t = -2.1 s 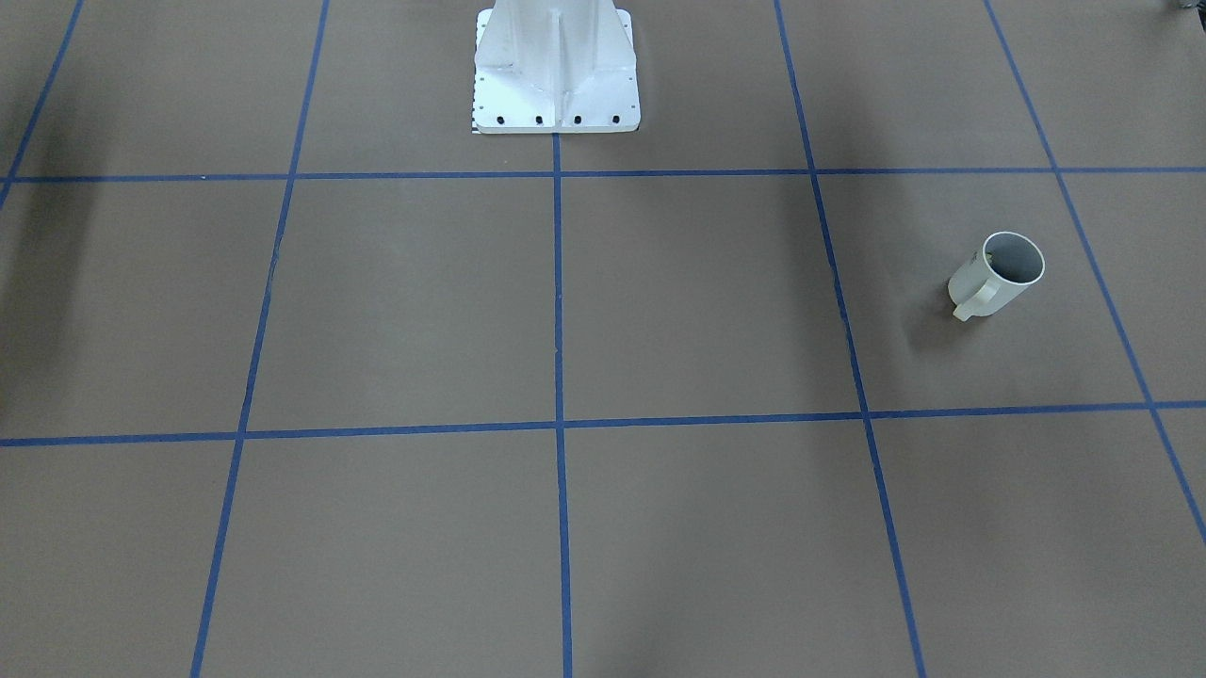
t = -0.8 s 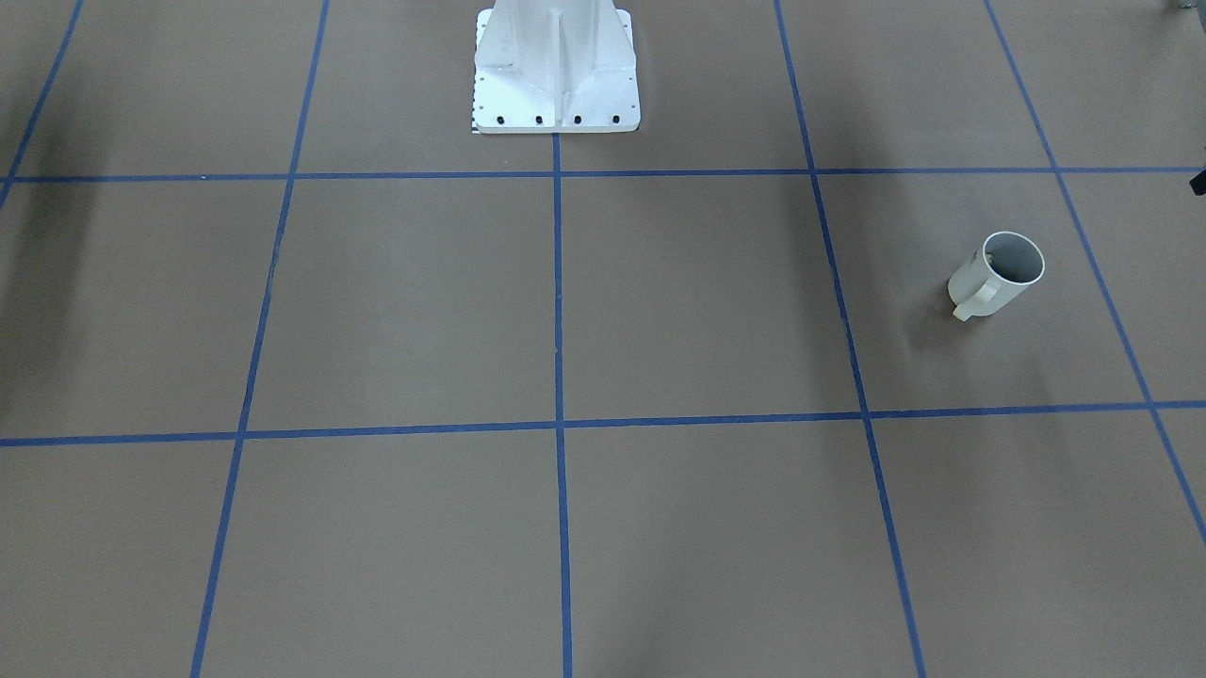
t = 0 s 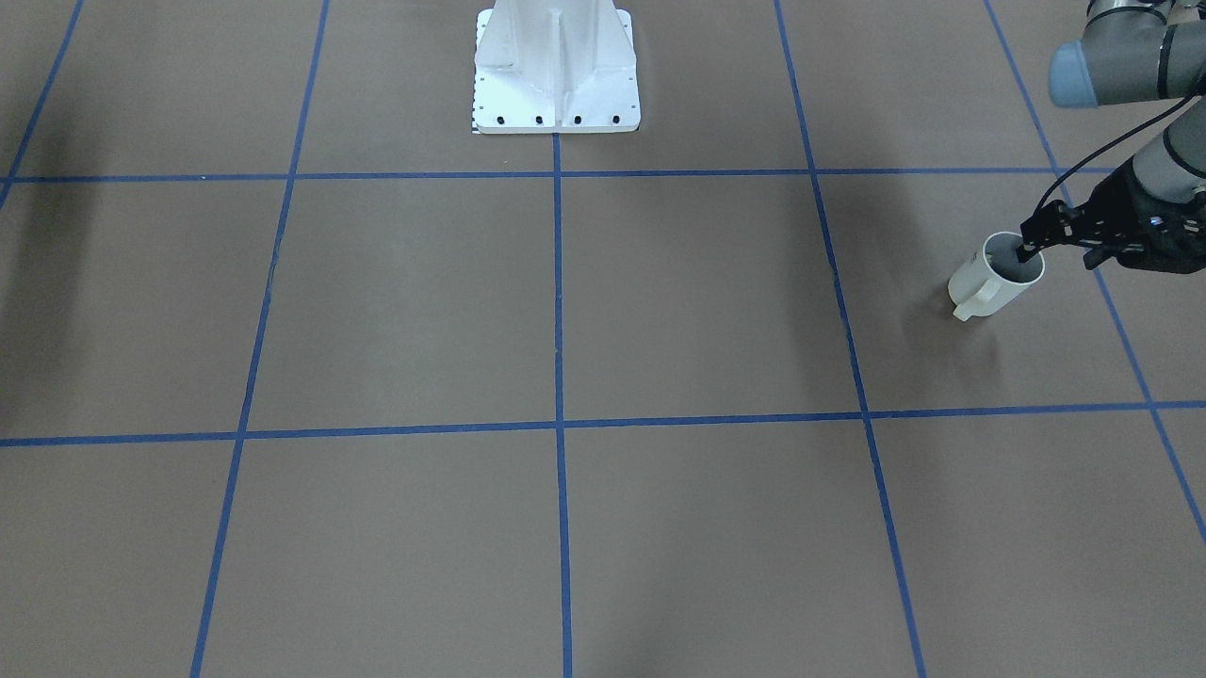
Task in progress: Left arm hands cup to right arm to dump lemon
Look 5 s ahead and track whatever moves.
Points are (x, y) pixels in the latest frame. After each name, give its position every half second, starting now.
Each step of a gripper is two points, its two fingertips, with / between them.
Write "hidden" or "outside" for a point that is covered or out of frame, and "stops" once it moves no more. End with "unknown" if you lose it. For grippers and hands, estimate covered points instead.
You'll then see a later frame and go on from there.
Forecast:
white cup: (995, 275) (995, 275) (884, 270) (760, 263) (638, 271) (518, 299) (483, 316) (473, 330) (464, 345) (464, 339) (468, 326)
yellow-green lemon: (982, 273) hidden hidden hidden hidden (492, 299) (485, 310) (475, 325) (466, 339) (466, 333) (470, 320)
robot's left gripper: (1086, 264)/(1023, 257) (1047, 281)/(1001, 276) (994, 278)/(990, 278) (868, 268)/(866, 269) (651, 247)/(648, 248) (541, 267)/(538, 268) (498, 299)/(495, 300) (496, 310)/(493, 312) (493, 312)/(490, 314) (495, 305)/(492, 307) (496, 285)/(494, 288)
robot's right gripper: outside outside outside outside outside (7, 244)/outside (170, 260)/(89, 315) (355, 248)/(279, 299) (441, 248)/(369, 291) (486, 233)/(413, 270) (495, 229)/(419, 260)

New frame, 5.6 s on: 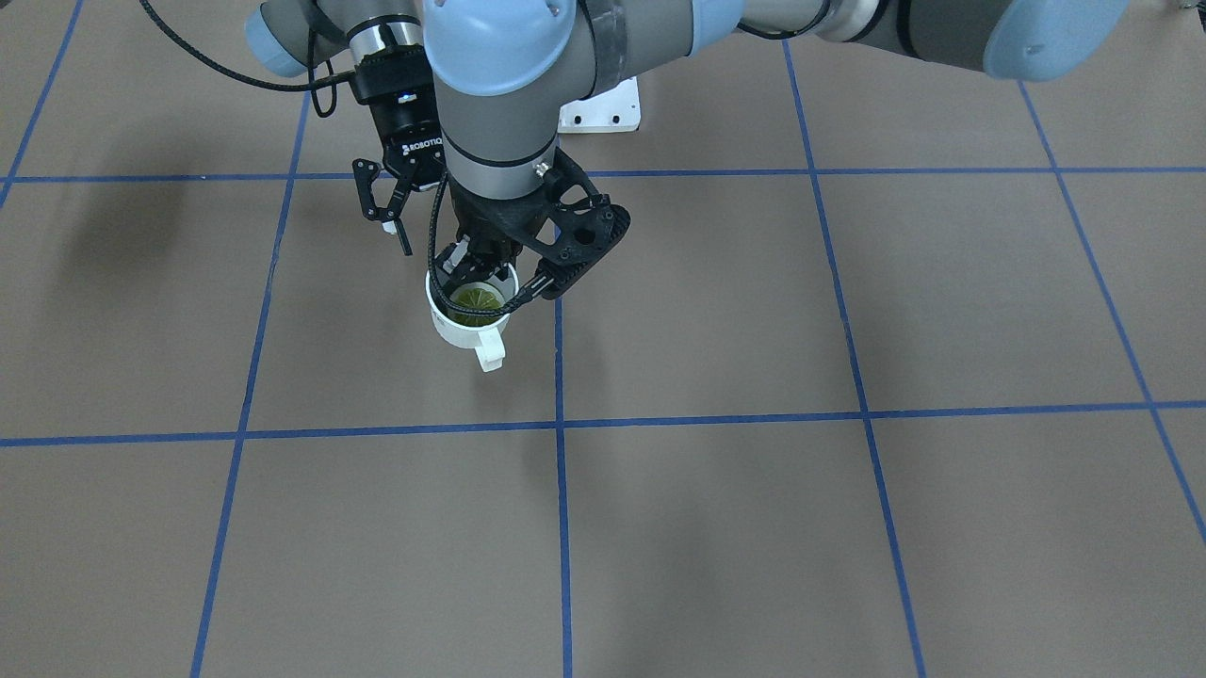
white cup: (473, 309) (469, 298) (465, 288) (461, 278) (456, 268) (451, 258) (394, 257) (321, 257) (248, 258) hidden hidden
yellow-green lemon: (475, 303) (471, 293) (467, 282) (463, 272) (458, 262) (453, 253) (399, 254) (330, 259) (261, 264) hidden hidden
robot's left gripper: (503, 273)/(500, 275) (499, 265)/(496, 267) (497, 251)/(494, 253) (486, 236)/(483, 239) (481, 223)/(478, 225) (481, 221)/(478, 223) (487, 206)/(460, 227) (515, 163)/(441, 210) (548, 181)/(476, 231) (561, 194)/(491, 245) (569, 204)/(500, 254)
robot's right gripper: (495, 239)/(418, 262) (500, 244)/(423, 265) (495, 249)/(417, 268) (497, 251)/(419, 269) (498, 254)/(421, 272) (496, 257)/(422, 275) (493, 261)/(424, 277) (469, 258)/(400, 276) (305, 274)/(231, 292) (109, 287)/(31, 300) outside

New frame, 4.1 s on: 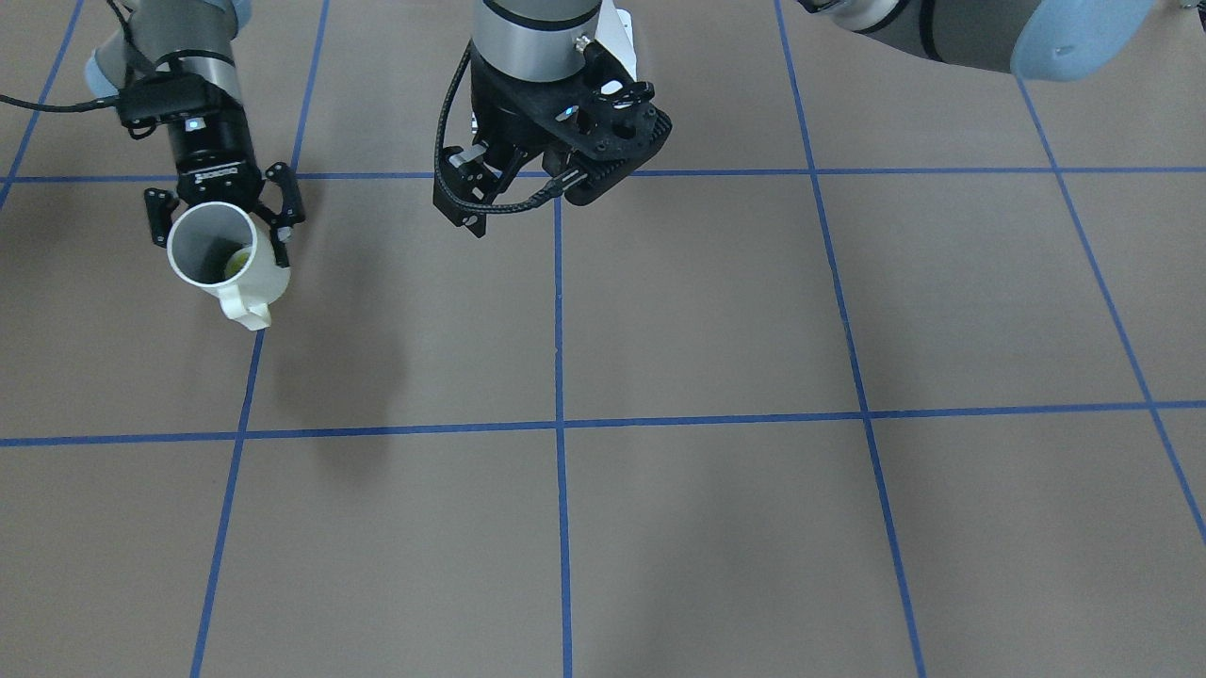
robot's left gripper: (554, 185)/(482, 235) (564, 198)/(495, 249) (569, 204)/(501, 255) (564, 202)/(496, 252) (564, 205)/(495, 254) (571, 213)/(502, 262) (573, 215)/(505, 264) (574, 216)/(506, 266) stops
robot's right gripper: (250, 279)/(175, 295) (62, 293)/outside outside outside outside outside outside outside outside outside outside

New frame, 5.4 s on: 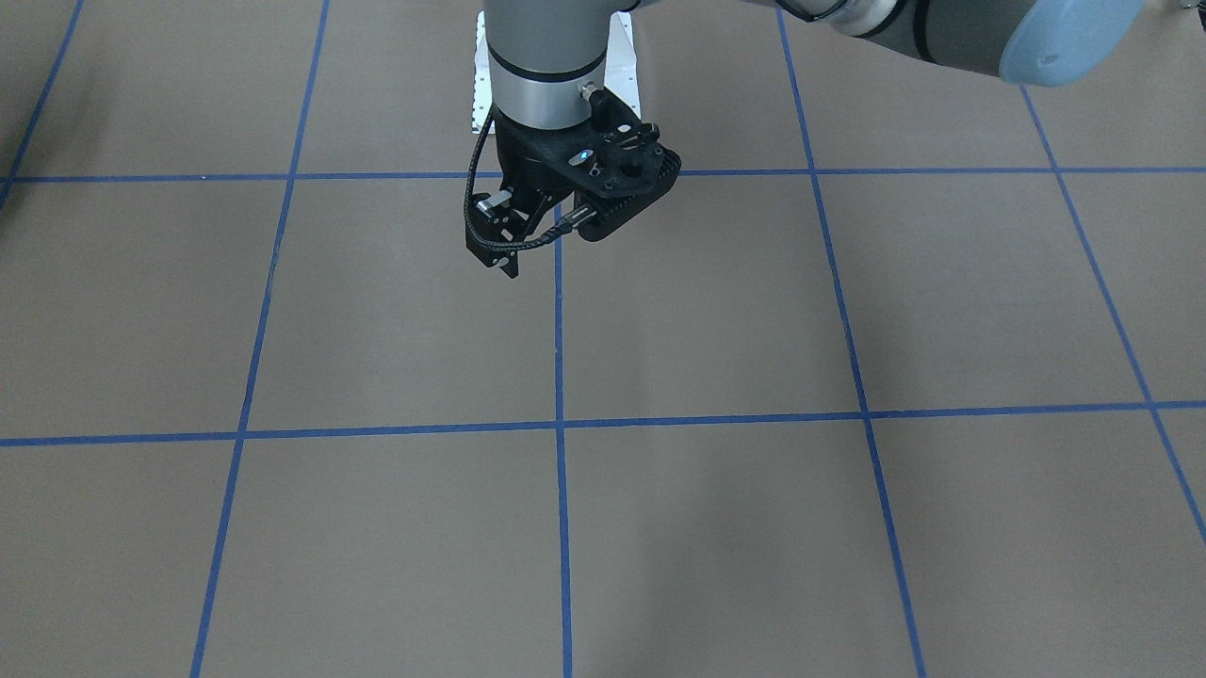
white cup: hidden hidden hidden (55, 409) (318, 366) (409, 339) (473, 314) (481, 311) stops
robot's left gripper: (580, 224)/(510, 272) (580, 225)/(510, 273) (581, 225)/(508, 269) (583, 230)/(506, 270) (588, 241)/(510, 279) (578, 238)/(499, 275) (564, 238)/(493, 272) (549, 250)/(489, 277) (546, 264)/(493, 288) (543, 272)/(503, 291) (530, 278)/(515, 285)
robot's right gripper: outside outside outside (73, 412)/(23, 434) (361, 383)/(292, 397) (496, 333)/(427, 341) (516, 332)/(445, 335) (524, 329)/(454, 332) (530, 321)/(461, 325) stops

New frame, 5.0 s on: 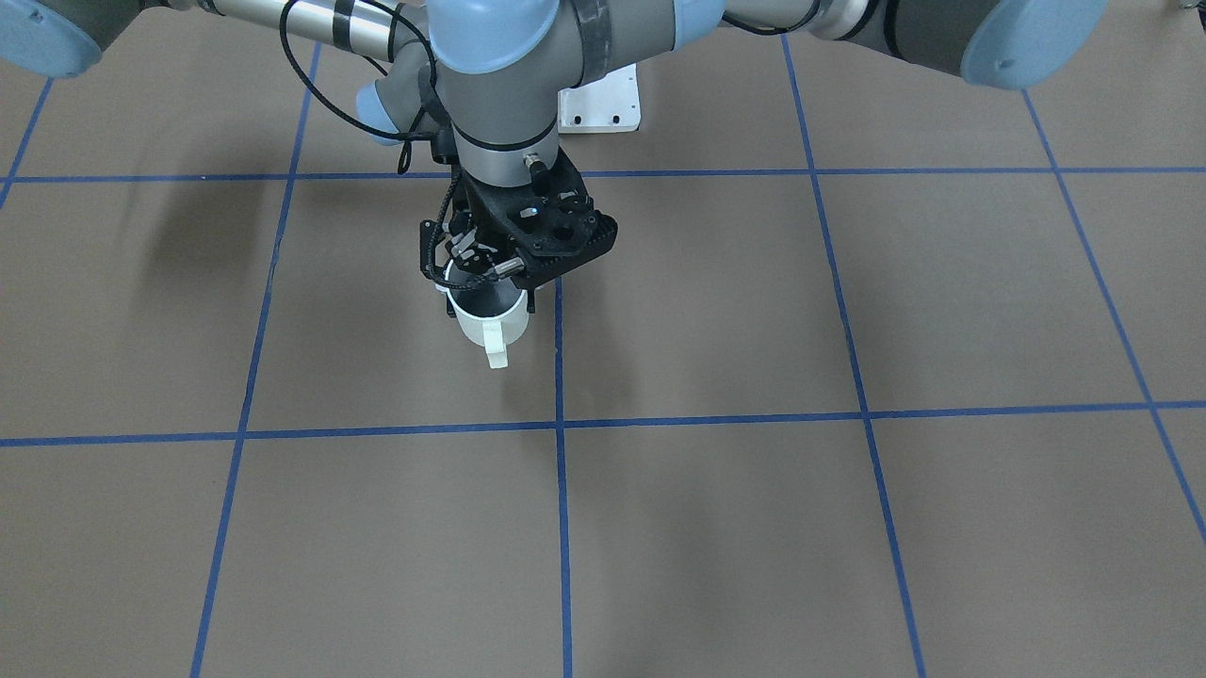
white cup: (488, 307) (485, 308) (490, 307) (596, 285) (703, 262) (797, 257) (883, 265) (969, 274) (987, 276) stops
robot's left gripper: (531, 277)/(514, 285) (522, 277)/(517, 279) (519, 278)/(515, 280) (550, 259)/(546, 260) (717, 238)/(713, 239) (870, 249)/(867, 249) (987, 253)/(984, 253) (1025, 264)/(1022, 263) (1035, 269)/(1026, 269) (1134, 260)/(1067, 255) outside/(1169, 228)
robot's right gripper: (531, 317)/(461, 322) (529, 318)/(455, 322) (515, 324)/(439, 326) (506, 317)/(432, 322) (435, 331)/(356, 341) (305, 358)/(218, 377) (123, 351)/(26, 379) (53, 327)/outside (48, 325)/outside (2, 319)/outside outside

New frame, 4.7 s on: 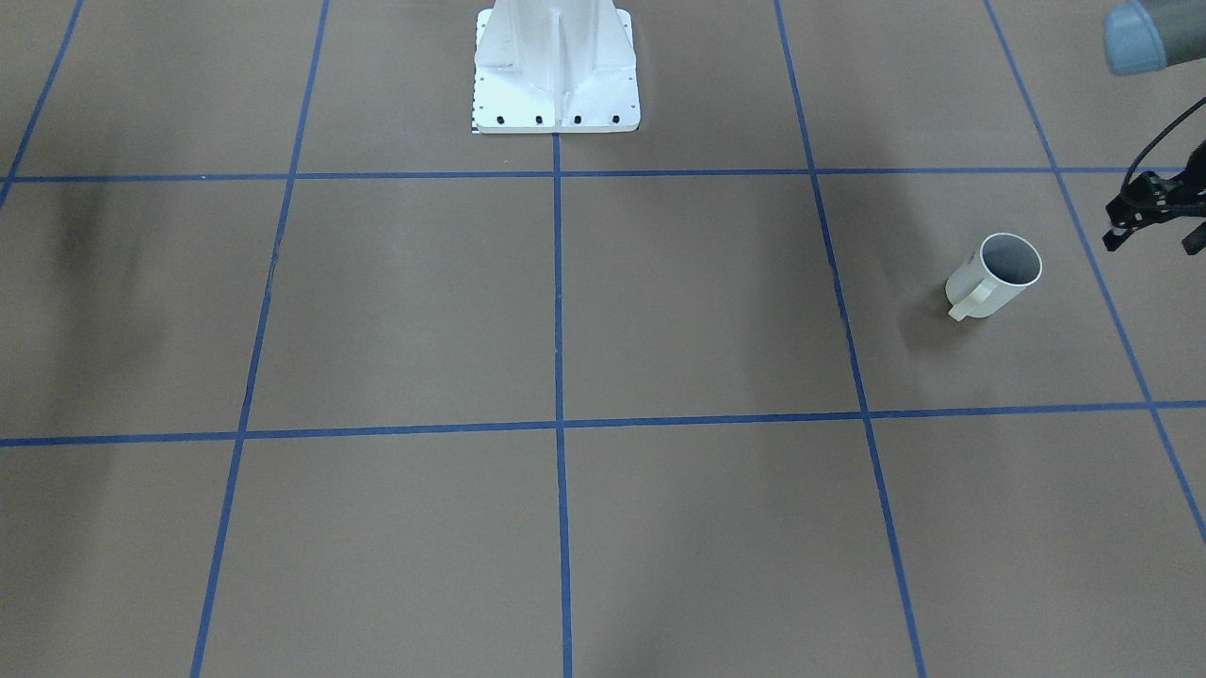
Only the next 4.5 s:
robot's left gripper: (1182, 252)/(1108, 248) outside/(1183, 220) outside/(1190, 215) outside/(1190, 218) outside/(1191, 220) outside/(1192, 213) outside/(1188, 212) outside/(1176, 203) outside/(1201, 212) outside

